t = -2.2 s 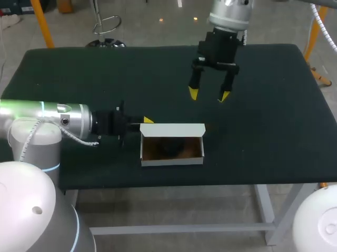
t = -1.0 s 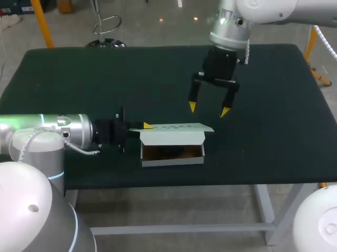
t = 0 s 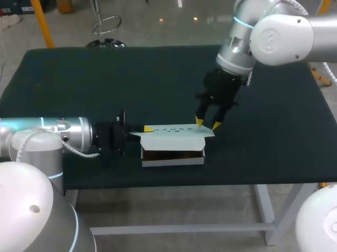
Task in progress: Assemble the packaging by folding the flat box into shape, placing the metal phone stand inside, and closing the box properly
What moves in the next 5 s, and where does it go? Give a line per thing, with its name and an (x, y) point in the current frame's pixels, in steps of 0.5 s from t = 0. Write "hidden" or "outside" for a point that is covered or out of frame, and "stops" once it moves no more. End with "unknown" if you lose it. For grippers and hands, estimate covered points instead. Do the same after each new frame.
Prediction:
robot's left gripper: (149, 132) (149, 133) (149, 133) (146, 132) (136, 138) (123, 129) (113, 122) (121, 116) (130, 113) (135, 111) (137, 113)
robot's right gripper: (208, 125) (206, 130) (206, 132) (206, 132) (205, 132) (205, 133) (205, 134) (206, 135) stops

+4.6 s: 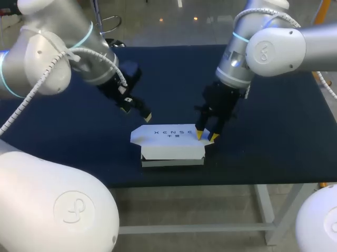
robot's left gripper: (137, 112) (137, 113) (142, 124) (145, 129) (144, 134) (144, 139) (143, 142) stops
robot's right gripper: (207, 137) (207, 137) (207, 137) (207, 138) (206, 139) (206, 140) (206, 140) (205, 143) (207, 145) stops

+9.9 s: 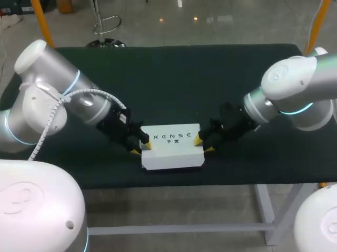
robot's left gripper: (143, 147) (143, 147) (143, 146) (143, 144) (143, 143) (144, 141) (145, 139) (145, 136) (145, 133) (146, 131) (146, 129)
robot's right gripper: (202, 146) (203, 145) (202, 144) (202, 143) (202, 141) (202, 139) (202, 137) (201, 134) (201, 133) (200, 131) (200, 129)

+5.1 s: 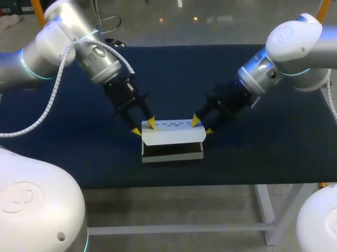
robot's left gripper: (146, 128) (146, 128) (146, 127) (146, 126) (147, 125) (148, 123) (148, 120) (148, 121) (148, 121) (149, 123) (149, 126)

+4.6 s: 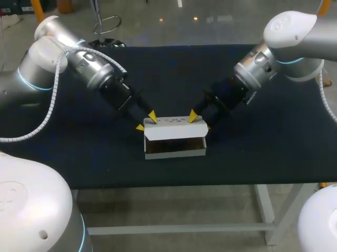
robot's left gripper: (149, 124) (150, 127) (150, 127) (149, 130) (147, 130) (143, 127) (139, 117) (146, 110) (151, 113) (153, 112) (160, 122)

